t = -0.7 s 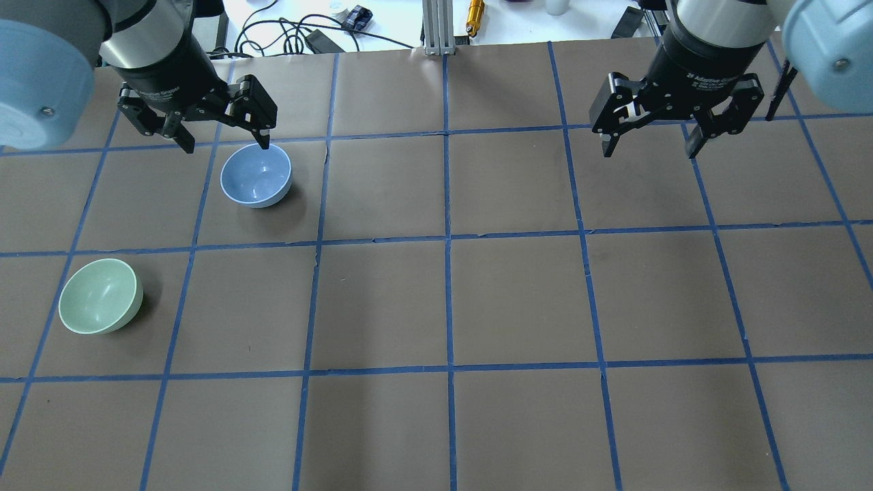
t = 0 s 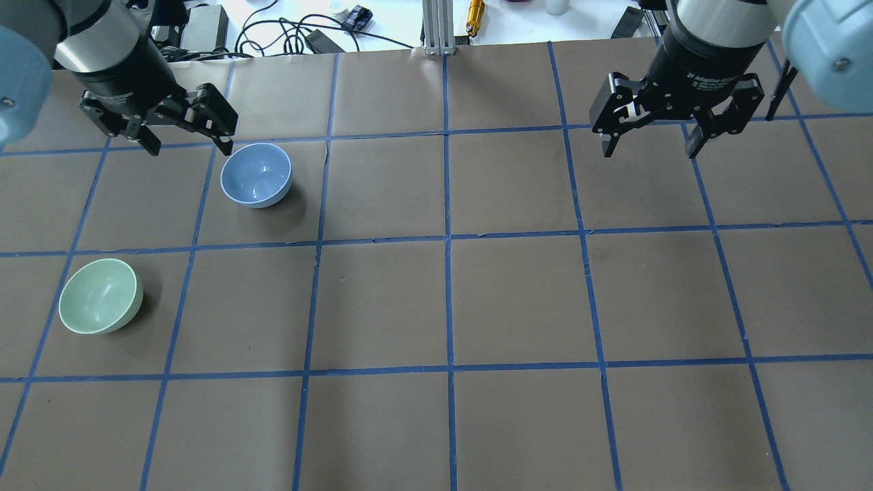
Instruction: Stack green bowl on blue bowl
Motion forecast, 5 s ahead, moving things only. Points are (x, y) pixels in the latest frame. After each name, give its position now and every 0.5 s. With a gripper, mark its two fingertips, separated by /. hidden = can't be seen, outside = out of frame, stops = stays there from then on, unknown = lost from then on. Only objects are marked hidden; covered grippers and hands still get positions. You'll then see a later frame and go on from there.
green bowl: (101, 296) (101, 296) (101, 296) (101, 296) (101, 296) (101, 296) (97, 279) (93, 259) (181, 172) (238, 152) (246, 162)
robot's left gripper: (161, 152)/(227, 151) (78, 192)/(137, 191) (30, 221)/(84, 220) (21, 268)/(69, 267) (36, 287)/(81, 285) (53, 294)/(83, 294) (65, 291)/(67, 291) (73, 232)/(74, 232) (156, 174)/(158, 174) (207, 158)/(208, 158) (217, 168)/(219, 168)

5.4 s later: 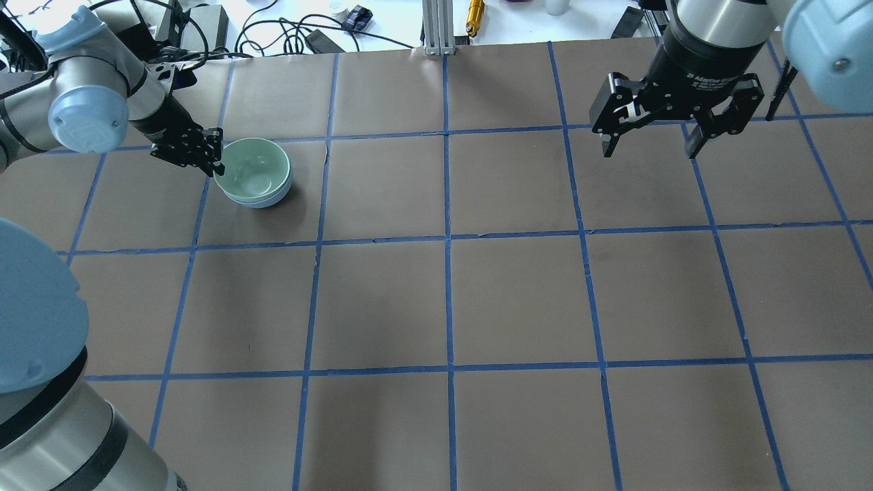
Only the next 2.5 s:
robot's left gripper: (216, 172)/(221, 172) (197, 166)/(227, 161) (206, 142)/(253, 134) (196, 137)/(258, 126) (190, 155)/(261, 147) (189, 158)/(261, 151)

